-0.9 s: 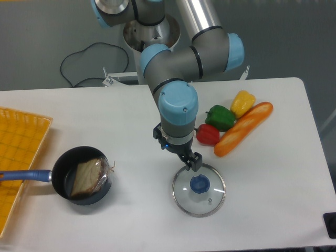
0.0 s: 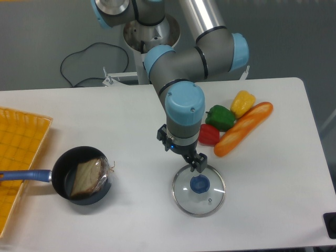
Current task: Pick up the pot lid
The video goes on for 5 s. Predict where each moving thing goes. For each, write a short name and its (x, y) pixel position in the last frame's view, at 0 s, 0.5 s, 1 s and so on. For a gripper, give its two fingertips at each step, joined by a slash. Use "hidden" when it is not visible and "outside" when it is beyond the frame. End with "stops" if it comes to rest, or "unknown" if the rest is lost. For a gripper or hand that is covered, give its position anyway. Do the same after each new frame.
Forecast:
gripper: (192, 169)/(168, 150) (214, 163)/(189, 147) (219, 162)/(193, 146) (220, 167)/(194, 151) (217, 173)/(189, 163) (216, 185)/(187, 179) (214, 186)/(186, 179) (213, 188)/(185, 180) (213, 189)/(187, 181) (214, 190)/(191, 182) (214, 190)/(191, 183)

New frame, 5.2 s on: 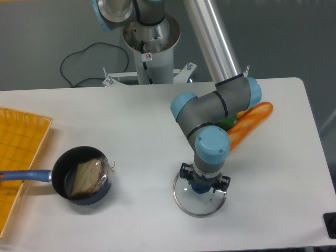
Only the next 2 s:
glass pot lid with blue knob: (200, 190) (201, 191) (196, 185) (190, 179) (186, 175)
gripper: (214, 190)/(191, 183) (211, 190)/(192, 184) (209, 189)/(194, 184) (198, 179)/(183, 174) (194, 171)/(178, 164)

